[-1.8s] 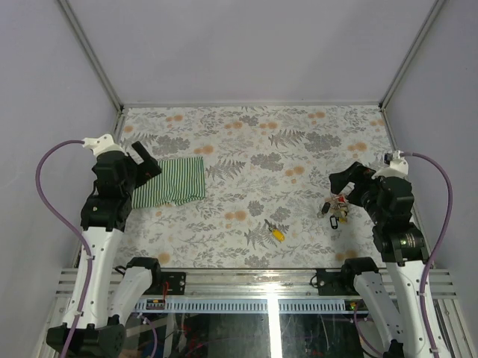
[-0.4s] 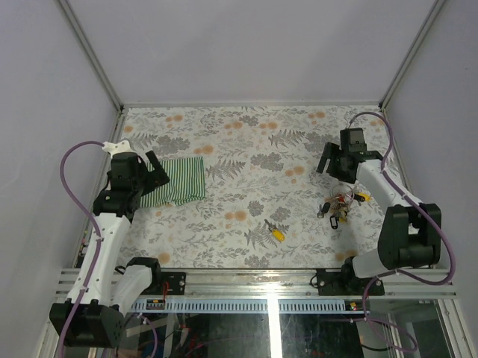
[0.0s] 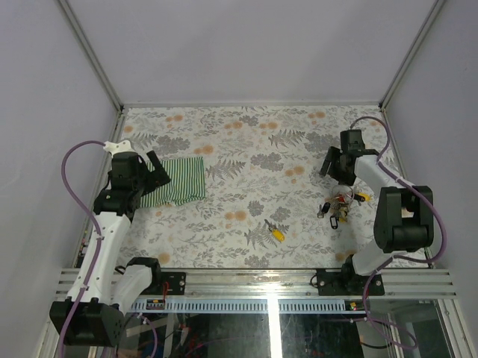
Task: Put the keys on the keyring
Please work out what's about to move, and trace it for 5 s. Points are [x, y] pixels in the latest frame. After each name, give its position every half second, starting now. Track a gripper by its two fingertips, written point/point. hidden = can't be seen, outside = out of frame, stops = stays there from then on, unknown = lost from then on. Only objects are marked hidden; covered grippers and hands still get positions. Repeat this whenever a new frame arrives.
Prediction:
large metal keyring with keys: [341, 198] [341, 196] [324, 191] [299, 195] [297, 200] [296, 202] [296, 202] [296, 202] [293, 200] [289, 198] [282, 200]
black-headed key: [324, 210] [324, 210] [323, 210] [315, 211] [314, 218] stops
key with pale yellow tag: [343, 216] [343, 216] [340, 207] [324, 199] [323, 198] [323, 198] [323, 198] [323, 198] [321, 198] [318, 197] [314, 198]
robot's left gripper: [140, 185]/[165, 173] [141, 186]/[166, 174] [141, 186]/[166, 174] [142, 186]/[167, 174] [153, 185]/[177, 174] [216, 187]/[236, 184] [215, 180]/[236, 177] [211, 183]/[233, 180] [209, 185]/[232, 182] [209, 190]/[231, 187] [227, 190]/[244, 189]
robot's right gripper: [323, 176]/[340, 182] [322, 180]/[334, 185] [308, 184]/[312, 186] [287, 195]/[289, 195] [286, 199]/[286, 199] [278, 188]/[278, 188] [287, 191]/[295, 191] [285, 188]/[294, 189] [285, 189]/[288, 189] [278, 191]/[278, 191] [271, 191]/[271, 191]

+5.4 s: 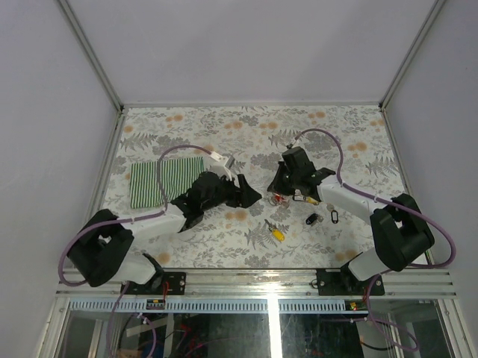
large metal keyring with keys: [278, 199] [275, 199] [273, 198] [273, 198] [273, 198] [273, 198] [273, 199] [275, 197] [277, 197] [279, 194] [270, 185]
robot's left gripper: [247, 192]/[260, 194] [259, 192]/[270, 195] [232, 195]/[246, 197] [213, 202]/[230, 202] [213, 202]/[230, 202] [218, 205]/[235, 205] [239, 200]/[253, 200] [255, 196]/[268, 197] [266, 193]/[270, 193] [267, 191]/[268, 191] [263, 181]/[264, 181]
robot's right gripper: [269, 189]/[269, 189] [267, 189]/[267, 189] [269, 187]/[272, 188] [258, 194]/[264, 193] [259, 196]/[264, 196] [264, 196]/[264, 196] [264, 195]/[264, 195] [265, 191]/[265, 191] [265, 187]/[265, 187] [268, 184]/[270, 185] [288, 175]/[300, 174]

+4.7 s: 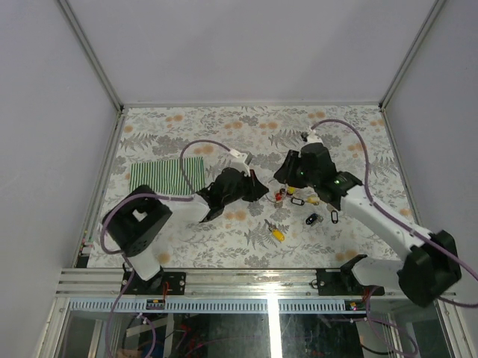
large metal keyring with keys: [279, 192] [263, 180] [256, 192] [253, 205] [261, 200] [270, 192] [277, 184] [274, 180] stops
robot's left gripper: [266, 187]/[267, 188] [256, 175]/[257, 175] [244, 185]/[245, 186] [246, 199]/[246, 199] [243, 189]/[247, 198] [223, 169]/[239, 181] [224, 170]/[239, 181] [234, 183]/[249, 195] [238, 180]/[252, 192] [242, 178]/[253, 189] [245, 178]/[256, 188]
robot's right gripper: [276, 175]/[284, 177] [295, 178]/[310, 174] [278, 194]/[287, 177] [258, 204]/[259, 193] [261, 196]/[261, 196] [278, 180]/[278, 180] [280, 174]/[280, 174] [279, 169]/[279, 169] stops

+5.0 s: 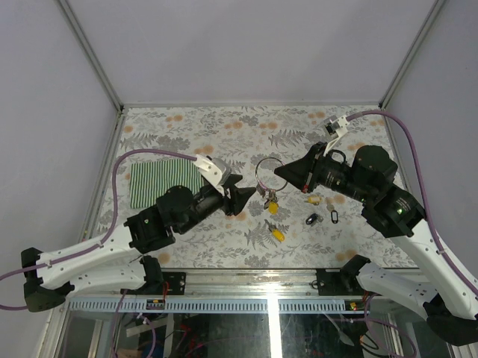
large metal keyring with keys: [271, 179] [271, 179] [270, 178] [270, 178] [270, 178] [270, 182] [266, 189] [255, 196] [248, 204] [253, 204] [253, 204]
robot's left gripper: [245, 178]/[256, 188] [249, 179]/[257, 186] [250, 179]/[259, 188] [252, 178]/[260, 186] [258, 181]/[259, 183] [254, 185]/[254, 185] [244, 186]/[244, 187] [240, 192]/[240, 193] [244, 196]/[245, 196] [248, 198]/[248, 199] [249, 198]/[250, 198]
robot's right gripper: [276, 169]/[276, 169] [276, 169]/[276, 169] [276, 168]/[276, 168] [275, 169]/[275, 169] [276, 169]/[276, 169] [278, 171]/[278, 171] [282, 173]/[286, 171] [283, 181]/[288, 177] [268, 186]/[273, 184] [258, 188]/[262, 187] [255, 193]/[259, 192]

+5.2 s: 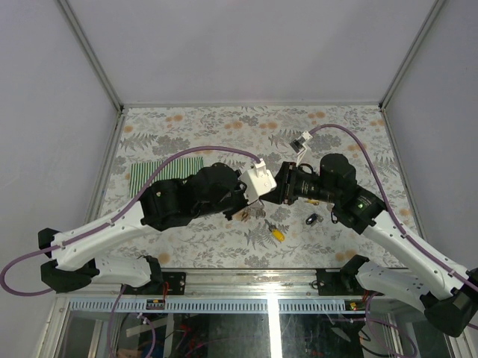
large metal keyring with keys: [253, 204] [252, 204] [255, 202] [258, 198] [258, 194] [256, 194] [256, 195] [257, 195] [259, 196] [259, 203] [259, 211]
robot's left gripper: [250, 197]/[250, 198] [251, 197]/[251, 198] [250, 195]/[252, 199] [231, 183]/[239, 198] [238, 186]/[244, 202] [245, 188]/[249, 198] [249, 187]/[251, 192] [252, 188]/[252, 189] [255, 184]/[255, 185] [252, 187]/[252, 188] [249, 195]/[250, 196]
robot's right gripper: [254, 194]/[258, 193] [253, 194]/[254, 194] [253, 193]/[253, 193] [260, 188]/[260, 188] [258, 180]/[258, 180] [258, 181]/[258, 181] [258, 183]/[258, 183] [258, 183]/[258, 183] [277, 180]/[281, 174] [286, 192]/[294, 178] [268, 200]/[272, 187]

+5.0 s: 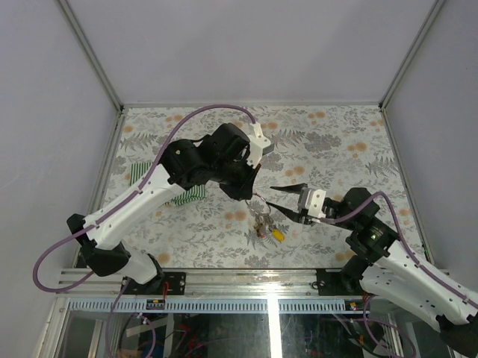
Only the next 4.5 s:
large metal keyring with keys: [259, 211] [257, 211] [255, 207] [264, 207] [272, 209] [289, 205] [312, 201] [323, 207] [326, 210] [325, 212]
robot's left gripper: [250, 195]/[251, 196] [253, 196]/[254, 196] [254, 197]/[255, 197] [249, 192]/[253, 196] [241, 184]/[248, 191] [240, 185]/[250, 192] [252, 206]/[264, 211] [272, 206]/[283, 212] [269, 222]/[280, 228] [275, 223]/[281, 232]
robot's right gripper: [266, 201]/[270, 188] [256, 201]/[259, 189] [254, 195]/[255, 191] [261, 194]/[261, 194] [270, 193]/[270, 193] [278, 191]/[278, 191] [313, 182]/[313, 182] [327, 189]/[327, 189] [326, 191]/[326, 191] [324, 193]/[324, 193]

